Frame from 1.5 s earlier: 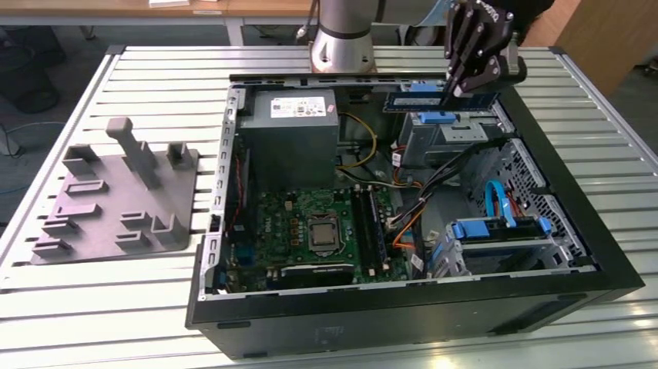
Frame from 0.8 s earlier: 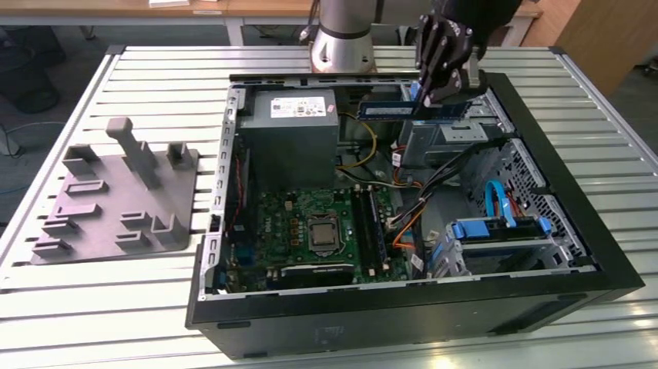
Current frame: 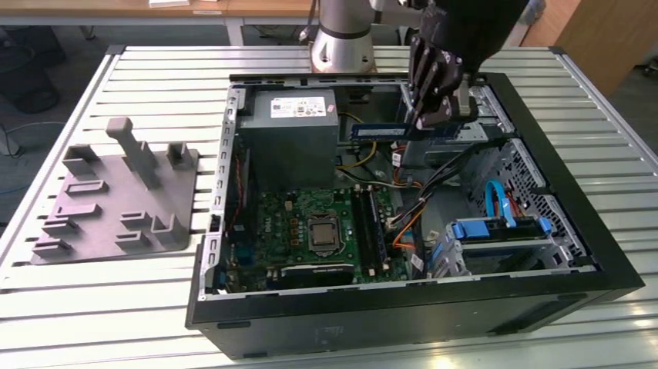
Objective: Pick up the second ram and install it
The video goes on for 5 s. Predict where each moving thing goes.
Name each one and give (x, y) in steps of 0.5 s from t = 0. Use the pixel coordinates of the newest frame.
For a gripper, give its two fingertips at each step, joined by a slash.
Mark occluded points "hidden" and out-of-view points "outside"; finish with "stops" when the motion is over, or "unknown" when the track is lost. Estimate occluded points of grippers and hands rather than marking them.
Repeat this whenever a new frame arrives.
blue RAM stick: (405, 131) (403, 140) (400, 149) (398, 157) (396, 165) (395, 171) (393, 177) (391, 182) (390, 185) (389, 189) (388, 192)
gripper: (412, 138)/(413, 141) (410, 150)/(411, 152) (408, 161)/(409, 163) (406, 168)/(407, 170) (404, 173)/(405, 176) (403, 179)/(403, 181) (401, 184)/(402, 187) (400, 189)/(401, 192) (399, 193)/(400, 196) (398, 196)/(399, 199) (397, 198)/(398, 201)

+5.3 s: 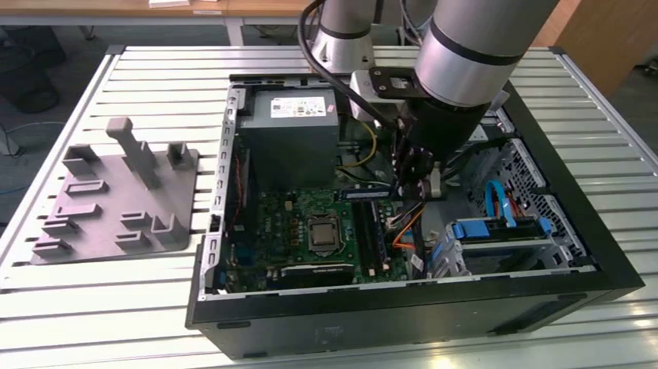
blue RAM stick: (388, 193) (387, 193) (385, 193) (383, 194) (376, 195) (368, 196) (363, 195) stops
gripper: (397, 199)/(397, 202) (396, 200)/(397, 202) (396, 200)/(397, 202) (393, 200)/(393, 203) (386, 203)/(387, 205) (375, 203)/(375, 206) (368, 201)/(368, 204) stops

